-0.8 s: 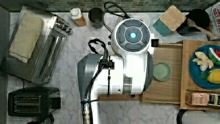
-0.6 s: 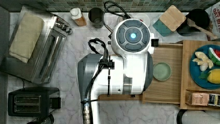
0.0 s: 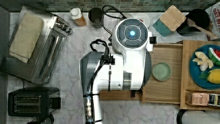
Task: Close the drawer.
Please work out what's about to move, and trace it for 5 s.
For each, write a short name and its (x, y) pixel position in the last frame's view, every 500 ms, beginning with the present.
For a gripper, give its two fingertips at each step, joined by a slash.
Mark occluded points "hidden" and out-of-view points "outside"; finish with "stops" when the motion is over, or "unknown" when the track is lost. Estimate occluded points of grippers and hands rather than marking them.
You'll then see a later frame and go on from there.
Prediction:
wooden drawer with black handle: (162, 73) (162, 73) (162, 73) (162, 73) (162, 73) (162, 73) (166, 73) (177, 73) (191, 74) (197, 74) (198, 74)
small green bowl: (162, 71) (162, 71) (162, 71) (162, 71) (162, 71) (162, 71) (165, 71) (176, 72) hidden hidden hidden
gripper: (122, 51)/(120, 48) (123, 45)/(120, 44) (122, 55)/(118, 54) (122, 56)/(119, 56) (123, 64)/(121, 64) (127, 64)/(125, 64) (136, 65)/(134, 65) (147, 65)/(144, 65) (164, 66)/(161, 66) (170, 66)/(167, 66) (170, 66)/(167, 66)

